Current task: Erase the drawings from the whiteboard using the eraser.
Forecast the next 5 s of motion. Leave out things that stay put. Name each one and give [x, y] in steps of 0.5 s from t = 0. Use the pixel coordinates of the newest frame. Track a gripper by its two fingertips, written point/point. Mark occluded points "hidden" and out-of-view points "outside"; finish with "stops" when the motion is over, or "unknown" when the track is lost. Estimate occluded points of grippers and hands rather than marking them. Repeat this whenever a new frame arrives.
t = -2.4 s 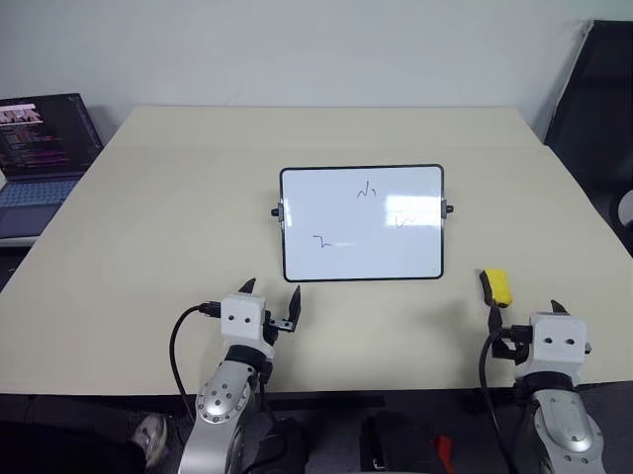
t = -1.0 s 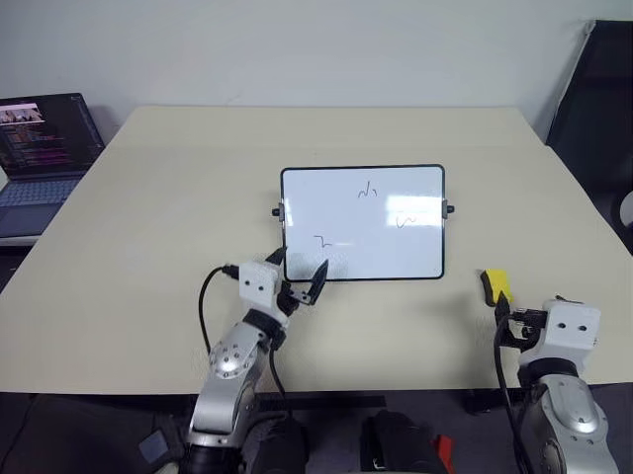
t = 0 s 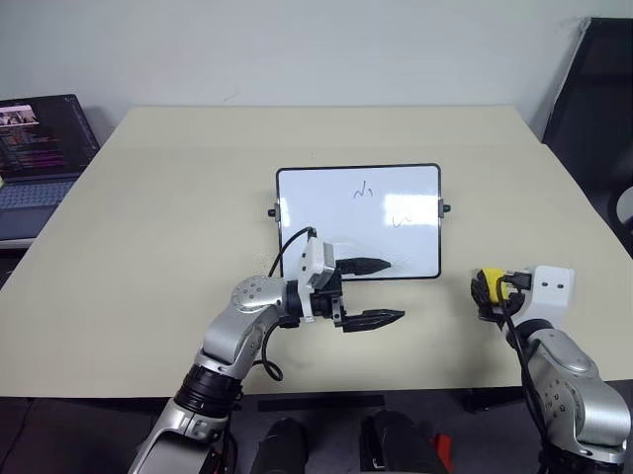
yellow and black eraser: [496, 287] [496, 287] [494, 286] [491, 282] [476, 240] [436, 222] [424, 226] [412, 217] [403, 207] [414, 232] [408, 231]
left gripper: [391, 265]/[405, 313] [380, 271]/[393, 317] [368, 265]/[382, 308] [367, 263]/[381, 305] [344, 229]/[366, 266] [339, 218]/[363, 255] [338, 216]/[362, 253] [337, 216]/[361, 252] [334, 215]/[359, 251] stops
right gripper: [473, 279]/[520, 278] [470, 278]/[514, 277] [474, 282]/[506, 278] [478, 277]/[502, 276] [464, 243]/[489, 239] [424, 227]/[450, 221] [415, 230]/[439, 225] [404, 222]/[427, 216] [394, 213]/[416, 206] [405, 238]/[428, 230] [399, 237]/[422, 229]

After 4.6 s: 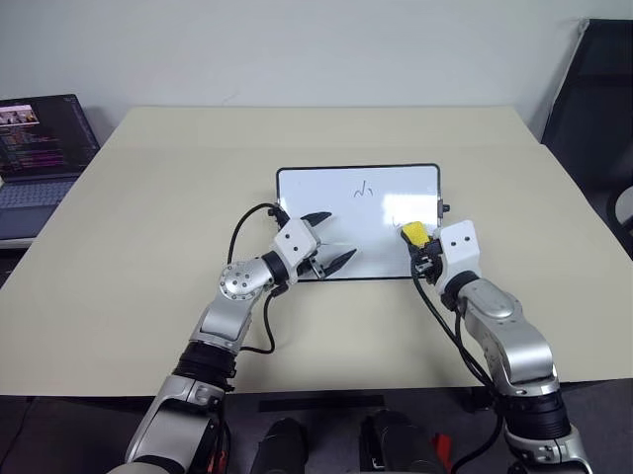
yellow and black eraser: [416, 237] [406, 229] [404, 227] [415, 235] [403, 228] [398, 227] [414, 237] [430, 234] [415, 216] [390, 198] [367, 191]
left gripper: [331, 213]/[356, 250] [331, 212]/[355, 249] [329, 211]/[355, 247] [329, 211]/[354, 247] [328, 210]/[354, 246] [328, 210]/[353, 246] [327, 209]/[353, 244] [332, 209]/[359, 245] [317, 194]/[347, 227] [311, 187]/[342, 220] [312, 187]/[342, 220]
right gripper: [408, 243]/[430, 235] [397, 236]/[420, 227] [395, 234]/[418, 225] [406, 243]/[429, 233] [395, 236]/[416, 226] [391, 235]/[412, 225] [405, 245]/[427, 234] [419, 240]/[443, 231] [405, 223]/[429, 213] [381, 206]/[404, 195] [360, 199]/[381, 188]

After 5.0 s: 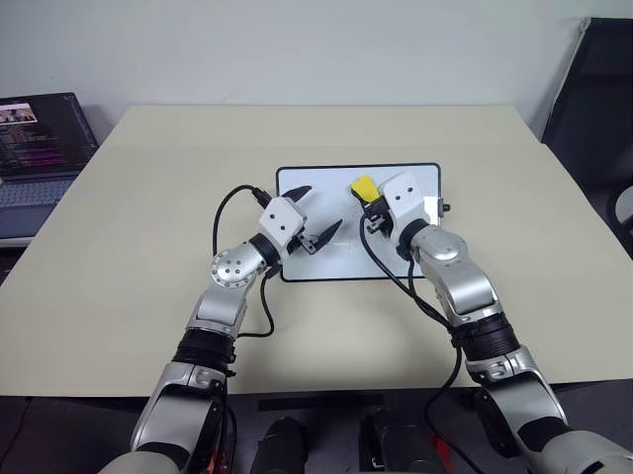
yellow and black eraser: [367, 191] [374, 192] [361, 209] [380, 190] [392, 202] [372, 199] [357, 202] [377, 217] [386, 220] [354, 215] [315, 228]
left gripper: [312, 187]/[342, 220] [312, 189]/[341, 221] [311, 191]/[341, 223] [311, 191]/[341, 223] [312, 192]/[342, 224] [313, 193]/[343, 224] [309, 202]/[340, 233] [303, 220]/[335, 249] [284, 243]/[322, 267] [274, 243]/[313, 266] [263, 234]/[302, 257]
right gripper: [360, 199]/[381, 188] [367, 199]/[388, 189] [354, 217]/[375, 206] [373, 199]/[394, 187] [385, 210]/[405, 199] [365, 206]/[386, 196] [349, 210]/[370, 198] [367, 225]/[389, 213] [376, 228]/[398, 215] [345, 223]/[366, 210] [308, 236]/[326, 220]

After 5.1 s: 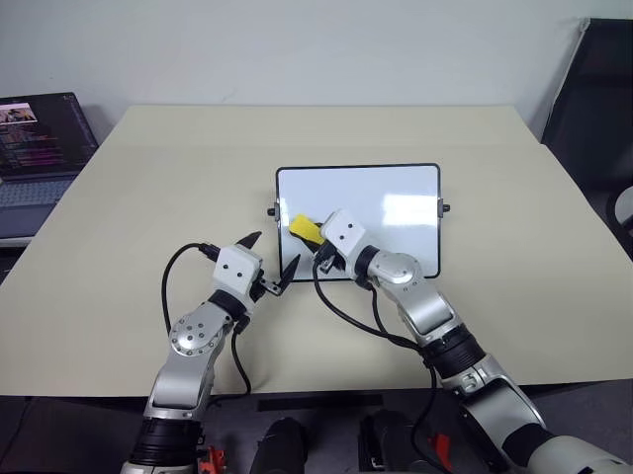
yellow and black eraser: [308, 231] [321, 241] [341, 249] [350, 247] [334, 228] [325, 250] [357, 247] [389, 244] [478, 259] [489, 270] [496, 277]
left gripper: [261, 232]/[300, 255] [259, 226]/[298, 249] [259, 221]/[298, 244] [260, 219]/[298, 241] [262, 221]/[299, 244] [260, 226]/[298, 249] [284, 234]/[318, 262] [309, 242]/[338, 275] [350, 264]/[364, 310] [358, 268]/[366, 315] [358, 269]/[365, 316]
right gripper: [301, 239]/[318, 223] [316, 249]/[332, 233] [337, 258]/[351, 241] [345, 256]/[359, 239] [328, 237]/[343, 221] [322, 260]/[334, 242] [352, 256]/[367, 239] [381, 252]/[400, 236] [468, 266]/[491, 256] [477, 275]/[501, 268] [482, 279]/[509, 275]

